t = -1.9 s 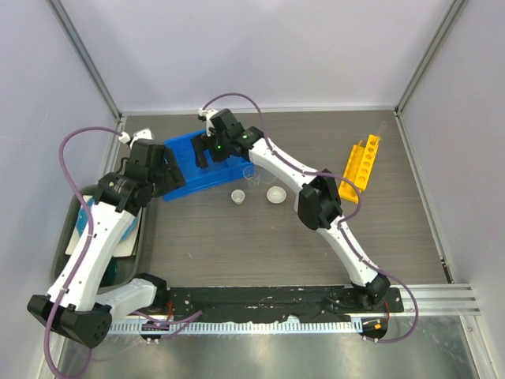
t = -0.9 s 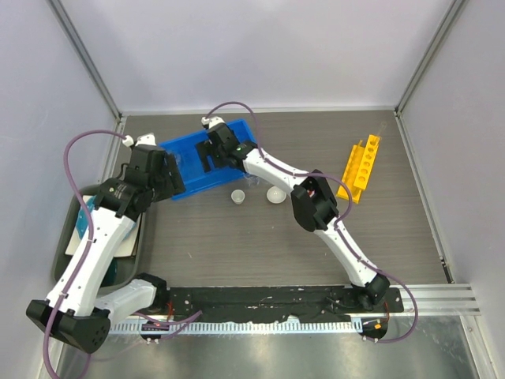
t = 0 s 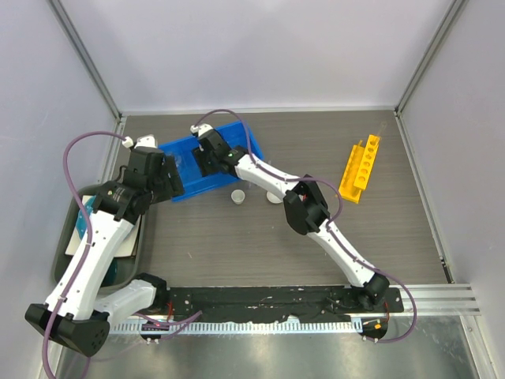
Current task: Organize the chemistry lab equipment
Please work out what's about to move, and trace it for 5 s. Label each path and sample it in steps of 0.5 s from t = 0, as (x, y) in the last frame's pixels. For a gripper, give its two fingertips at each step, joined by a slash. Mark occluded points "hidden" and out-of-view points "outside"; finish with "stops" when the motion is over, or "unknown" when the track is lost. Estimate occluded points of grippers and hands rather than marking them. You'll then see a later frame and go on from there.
blue compartment tray: (211, 161) (210, 162) (207, 164) (203, 172) (202, 184) (203, 203) (204, 222) stops
round glass flask: (174, 162) hidden hidden hidden (178, 208) (186, 233) (194, 258) (192, 264) stops
small glass jar: hidden hidden hidden (185, 201) (197, 213) (209, 233) (220, 252) (219, 258) stops
robot's left gripper: (158, 192)/(180, 186) (157, 193)/(179, 187) (156, 193)/(178, 187) (155, 191)/(177, 185) (155, 190)/(178, 185) (157, 191)/(180, 185) (157, 192)/(179, 187) (156, 196)/(179, 192) (149, 188)/(173, 184) (168, 184)/(191, 181) (214, 176)/(236, 179)
robot's right gripper: (201, 171)/(212, 165) (208, 168)/(208, 167) (205, 170)/(205, 170) (203, 176)/(204, 175) (209, 182)/(209, 182) (211, 197)/(211, 196) (209, 221)/(209, 221) (209, 227)/(209, 223) (204, 207)/(205, 199) (241, 133)/(251, 123) (296, 158)/(320, 148)

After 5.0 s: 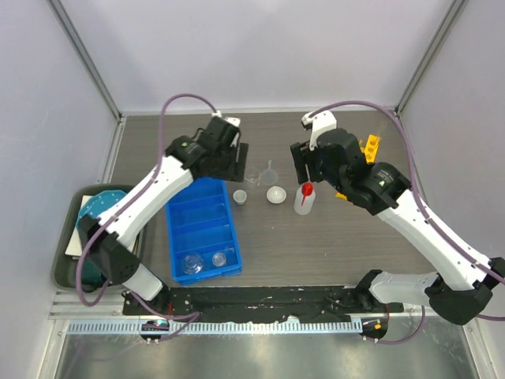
small white crucible: (240, 197) (240, 197) (240, 197) (240, 197) (238, 197) hidden (199, 222) (190, 239) (189, 244) stops
robot's left gripper: (220, 174)/(242, 177) (237, 190)/(252, 195) (244, 198)/(255, 202) (244, 200)/(249, 202) (244, 199)/(245, 199) (235, 181)/(235, 181) (201, 224)/(202, 224) (196, 239)/(197, 238) (195, 243)/(197, 243) (187, 241)/(205, 235) (206, 205)/(225, 199)
robot's right gripper: (298, 165)/(321, 155) (306, 198)/(328, 190) (305, 206)/(325, 198) (304, 209)/(324, 200) (303, 210)/(322, 201) (303, 211)/(321, 203) (299, 215)/(316, 207) (301, 216)/(317, 208) (301, 219)/(316, 211) stops

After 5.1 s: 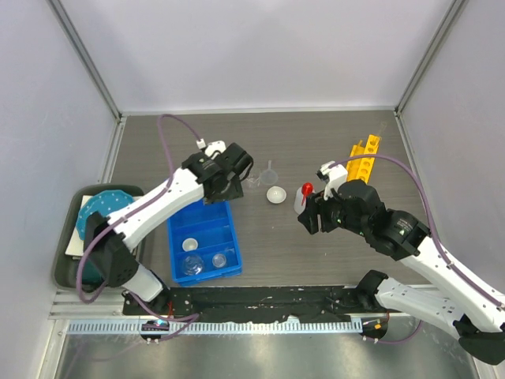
clear glass beaker: (252, 177) (252, 177) (252, 177) (252, 177) (252, 177) (252, 177) (252, 177) (247, 179) (241, 178) (225, 184) (219, 224)
robot's left gripper: (214, 200)/(233, 195) (224, 187)/(241, 183) (229, 179)/(245, 175) (233, 168)/(250, 165) (236, 167)/(252, 164) (238, 172)/(254, 170) (232, 178)/(246, 175) (239, 178)/(240, 178) (236, 173)/(236, 173) (216, 188)/(216, 188) (207, 228)/(207, 228)
robot's right gripper: (299, 217)/(315, 210) (305, 217)/(322, 210) (304, 217)/(320, 209) (300, 217)/(316, 209) (298, 217)/(314, 209) (298, 217)/(314, 209) (298, 218)/(314, 211) (298, 219)/(314, 212) (297, 219)/(313, 212) (293, 220)/(309, 213) (288, 228)/(303, 220)

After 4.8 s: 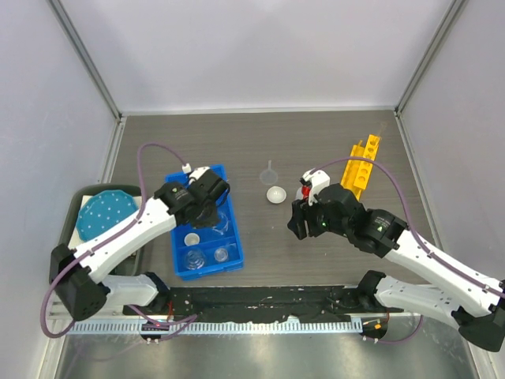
white evaporating dish: (276, 194) (276, 194) (276, 194) (276, 194) (276, 194) (276, 194) (276, 194) (276, 194) (275, 195) (273, 197) (259, 193)
robot's left gripper: (210, 223)/(211, 222) (209, 226)/(210, 226) (209, 229)/(216, 229) (199, 226)/(218, 224) (207, 192)/(227, 190) (245, 186)/(262, 185) (258, 192)/(274, 192) (261, 193)/(276, 191) (263, 195)/(274, 194) (270, 194)/(270, 194) (251, 193)/(252, 193)
robot's right gripper: (289, 225)/(304, 217) (285, 231)/(301, 222) (285, 231)/(301, 222) (282, 232)/(298, 223) (286, 224)/(303, 216) (309, 207)/(328, 202) (311, 208)/(331, 202) (310, 208)/(329, 202) (307, 209)/(326, 203) stops

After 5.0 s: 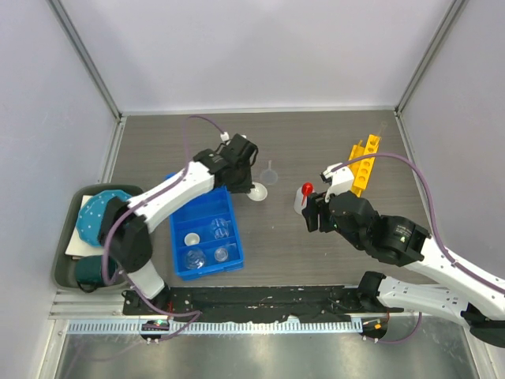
clear glass beaker: (219, 228) (219, 228) (215, 229) (207, 231) stops
white evaporating dish: (257, 192) (219, 202) (213, 211) (220, 208) stops
robot's left gripper: (248, 190)/(248, 190) (204, 205)/(205, 205) (206, 210)/(206, 209) (212, 209)/(212, 209) (208, 215)/(218, 211) (199, 201)/(215, 196) (218, 174)/(234, 170) (248, 161)/(264, 159) (254, 162)/(271, 161) (260, 161)/(277, 160) (264, 165)/(273, 164)
robot's right gripper: (303, 211)/(323, 205) (299, 214)/(317, 208) (300, 215)/(318, 209) (301, 216)/(319, 210) (299, 218)/(317, 211) (298, 218)/(316, 211) (300, 218)/(318, 212) (302, 220)/(320, 213) (299, 223)/(317, 215) stops

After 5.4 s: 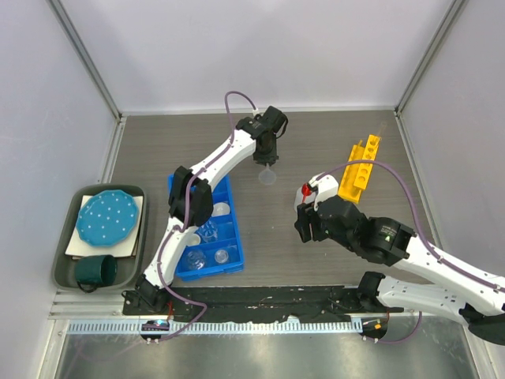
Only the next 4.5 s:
translucent plastic funnel: (267, 175) (252, 172) (235, 169) (205, 199) (193, 209) (189, 210) (185, 212) (186, 212) (189, 213) (191, 215)
robot's left gripper: (266, 164)/(270, 164) (264, 165)/(265, 165) (236, 158)/(237, 158) (202, 188)/(203, 188) (185, 210)/(186, 210) (180, 205)/(181, 204) (179, 197)/(180, 197) (180, 196)/(181, 196) (183, 203)/(184, 202) (182, 208)/(191, 205)
robot's right gripper: (296, 224)/(313, 217) (294, 224)/(311, 216) (289, 224)/(306, 217) (285, 226)/(302, 218) (281, 231)/(298, 223) (277, 234)/(294, 225) (277, 234)/(293, 225) (277, 234)/(294, 225) (278, 233)/(295, 224) (279, 233)/(297, 223)

